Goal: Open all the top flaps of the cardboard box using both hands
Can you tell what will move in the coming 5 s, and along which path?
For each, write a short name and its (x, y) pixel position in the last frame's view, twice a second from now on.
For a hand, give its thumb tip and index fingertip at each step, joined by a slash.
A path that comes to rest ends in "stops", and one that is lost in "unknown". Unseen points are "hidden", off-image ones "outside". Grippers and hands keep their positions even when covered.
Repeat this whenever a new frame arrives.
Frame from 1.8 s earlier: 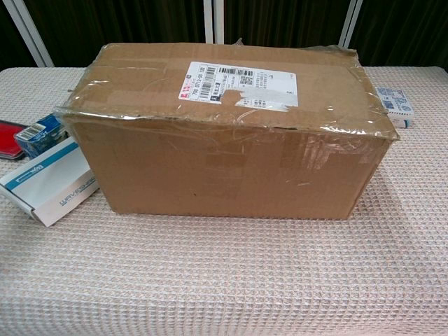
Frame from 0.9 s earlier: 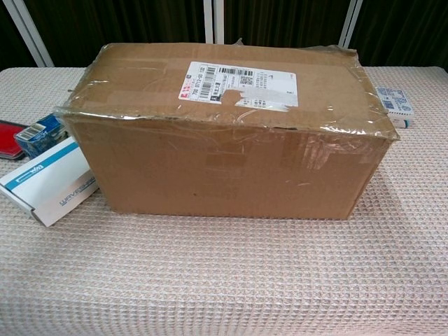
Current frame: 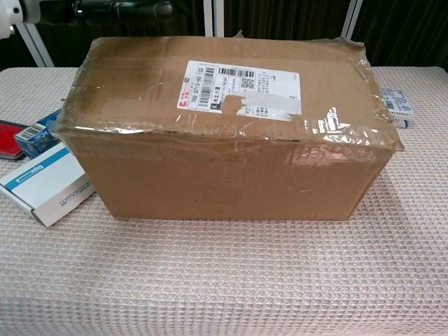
brown cardboard box: (227, 129) (230, 120) (229, 118) (230, 139) (230, 147) (230, 147) (230, 146) (229, 135) (229, 130) (229, 130) (230, 136)
right robot hand: outside outside outside outside (404, 89)/(395, 0) (326, 115)/(285, 13) (301, 114)/(255, 9) (295, 45)/(258, 1) outside outside outside

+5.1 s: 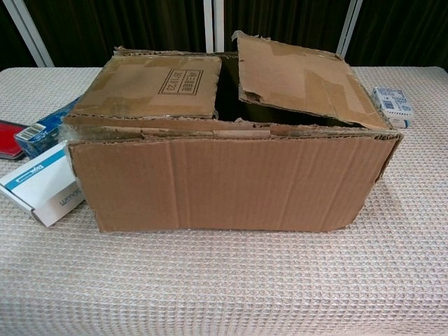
brown cardboard box: (230, 137) (230, 137) (230, 137) (230, 139) (230, 139) (221, 138) (208, 137) (204, 136) (201, 134) stops
left robot hand: outside (178, 69)/(216, 69) (199, 76)/(216, 69) (214, 97)/(235, 84) (214, 121)/(230, 105) (199, 121)/(215, 100) (177, 89)/(196, 69) (145, 32)/(163, 22) outside outside outside

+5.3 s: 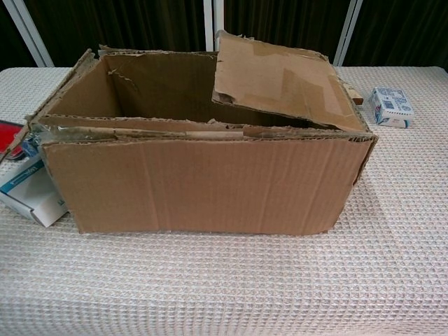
brown cardboard box: (202, 138) (202, 138) (202, 138) (203, 138) (213, 136) (221, 135) (224, 135) (227, 134) (229, 134) (226, 138) (224, 139)
right robot hand: outside (266, 1)/(238, 0) (215, 22)/(194, 29) (224, 49)/(201, 73) (252, 26)/(233, 58) outside outside outside outside outside outside

